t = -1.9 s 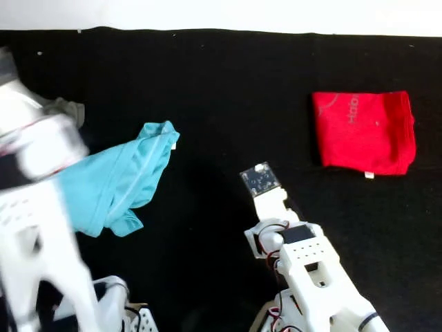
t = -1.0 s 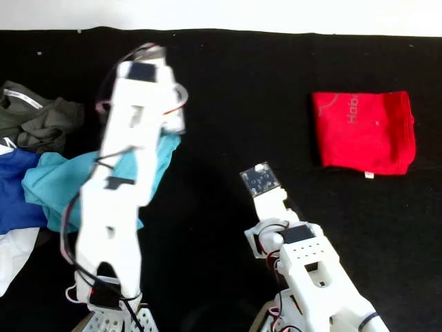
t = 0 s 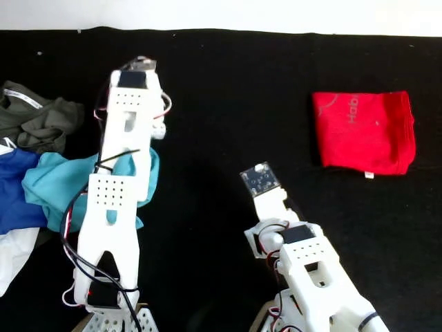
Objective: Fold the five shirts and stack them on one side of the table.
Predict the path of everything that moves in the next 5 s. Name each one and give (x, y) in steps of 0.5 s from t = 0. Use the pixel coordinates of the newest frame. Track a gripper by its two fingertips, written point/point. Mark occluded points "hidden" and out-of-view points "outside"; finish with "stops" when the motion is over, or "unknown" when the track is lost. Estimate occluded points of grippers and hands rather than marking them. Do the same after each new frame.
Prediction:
turquoise T-shirt: (99, 184) (116, 152) (155, 139) (164, 133) (141, 136) (137, 138) (138, 122) (150, 112) (160, 149) (168, 186) (170, 181)
left gripper: (144, 140)/(149, 140) (152, 86)/(158, 86) (135, 76)/(141, 76) (96, 82)/(102, 81) (50, 103)/(56, 102) (47, 107)/(52, 105) (45, 105)/(51, 103) (45, 72)/(53, 70) (64, 112)/(71, 110) (82, 163)/(87, 159) (77, 184)/(83, 181)
right gripper: (271, 225)/(278, 223) (271, 225)/(278, 223) (278, 218)/(285, 216) (262, 199)/(275, 195) (209, 178)/(230, 165) (171, 167)/(189, 152) (195, 116)/(204, 111) (238, 95)/(246, 92) (245, 130)/(253, 127) (251, 156)/(260, 153) (258, 152)/(281, 144)

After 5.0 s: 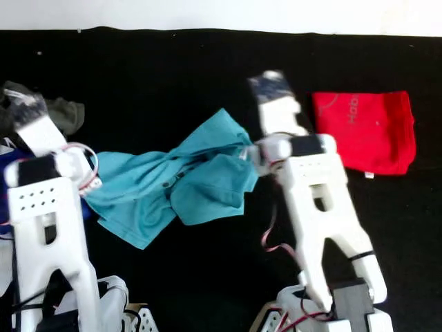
turquoise T-shirt: (170, 181) (171, 181) (172, 180) (173, 179) (174, 178) (175, 179) (175, 180) (177, 180) (183, 178) (190, 177) (194, 179)
left gripper: (77, 184)/(83, 181) (82, 191)/(87, 187) (82, 191)/(87, 187) (82, 191)/(87, 187) (82, 191)/(87, 187) (82, 191)/(87, 187) (82, 191)/(87, 187) (81, 188)/(89, 185) (81, 176)/(101, 171) (81, 164)/(113, 156) (89, 177)/(124, 172)
right gripper: (258, 152)/(281, 144) (231, 134)/(257, 125) (227, 130)/(253, 122) (224, 125)/(248, 118) (220, 121)/(244, 114) (216, 125)/(234, 119) (213, 128)/(225, 122) (219, 121)/(226, 118) (246, 109)/(253, 107) (273, 97)/(280, 96) (295, 101)/(302, 101)

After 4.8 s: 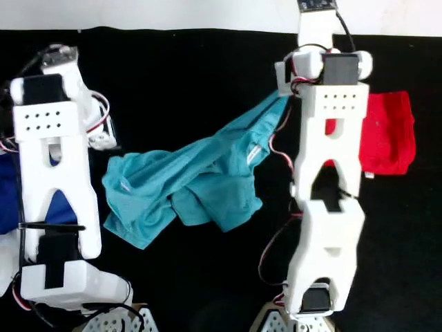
turquoise T-shirt: (193, 176) (194, 183) (202, 183) (204, 183) (201, 180) (203, 165) (218, 131) (227, 178) (235, 208) (229, 189) (213, 156)
left gripper: (81, 156)/(119, 148) (102, 209)/(131, 208) (123, 229)/(153, 236) (143, 224)/(159, 229) (139, 198)/(145, 199) (100, 155)/(107, 154) (32, 111)/(41, 108) (29, 124)/(38, 121) (13, 158)/(20, 155) (36, 141)/(44, 138) (62, 89)/(70, 86)
right gripper: (289, 90)/(296, 90) (303, 119)/(310, 119) (322, 130)/(329, 131) (323, 131)/(329, 131) (323, 125)/(330, 126) (343, 94)/(351, 95) (392, 31)/(403, 35) (441, 83)/(441, 86) (441, 144)/(441, 147) (402, 85)/(414, 88) (348, 29)/(361, 31)

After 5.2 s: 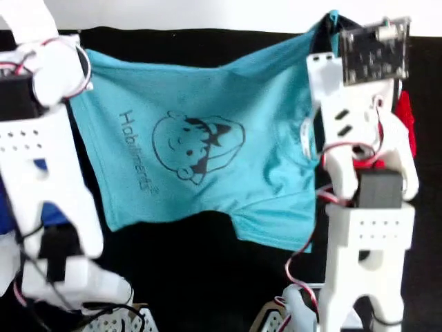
turquoise T-shirt: (207, 142) (206, 155) (206, 165) (208, 170) (210, 175) stops
left gripper: (69, 64)/(76, 62) (91, 98)/(98, 97) (105, 130)/(111, 130) (106, 161)/(112, 161) (106, 191)/(112, 192) (101, 210)/(116, 211) (74, 171)/(101, 168) (95, 156)/(118, 151) (91, 151)/(100, 148) (84, 159)/(97, 157) (81, 173)/(101, 171)
right gripper: (329, 15)/(339, 17) (302, 63)/(311, 63) (286, 107)/(294, 106) (287, 144)/(294, 143) (287, 181)/(294, 181) (286, 206)/(301, 203) (282, 166)/(309, 162) (262, 151)/(290, 145) (278, 144)/(296, 142) (283, 134)/(304, 131) (283, 132)/(309, 128)

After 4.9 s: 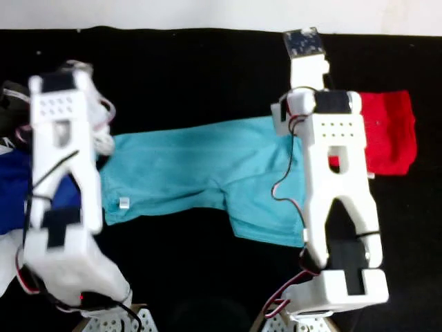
left gripper: (79, 169)/(100, 167) (85, 186)/(104, 186) (91, 202)/(108, 204) (97, 208)/(113, 208) (103, 206)/(120, 203) (108, 206)/(124, 202) (111, 209)/(124, 206) (114, 212)/(123, 211) stops
right gripper: (283, 124)/(309, 121) (281, 160)/(307, 155) (279, 195)/(304, 190) (280, 216)/(305, 209) (284, 228)/(308, 218) (280, 235)/(303, 224) (267, 236)/(285, 225) (253, 237)/(266, 226) (248, 230)/(258, 220) (256, 211)/(264, 203) (264, 192)/(270, 186)

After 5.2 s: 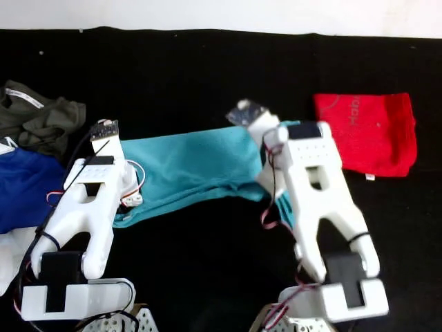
turquoise T-shirt: (204, 172) (201, 167) (200, 166) (200, 166) (200, 166) (202, 166) (199, 167) (173, 169) (169, 168) (189, 165) (208, 162)
left gripper: (117, 213)/(124, 212) (116, 213)/(123, 212) (109, 210)/(122, 207) (89, 198)/(117, 186) (92, 196)/(121, 183) (101, 195)/(129, 182) (112, 191)/(127, 184) (87, 173)/(94, 170) (106, 160)/(112, 158) (165, 155)/(172, 155) (225, 149)/(231, 151)
right gripper: (267, 184)/(273, 179) (261, 140)/(270, 134) (275, 118)/(295, 109) (276, 114)/(301, 104) (273, 129)/(299, 119) (276, 142)/(302, 131) (283, 172)/(306, 162) (291, 204)/(306, 199) (295, 219)/(306, 216) (296, 225)/(305, 223) (297, 232)/(305, 231)

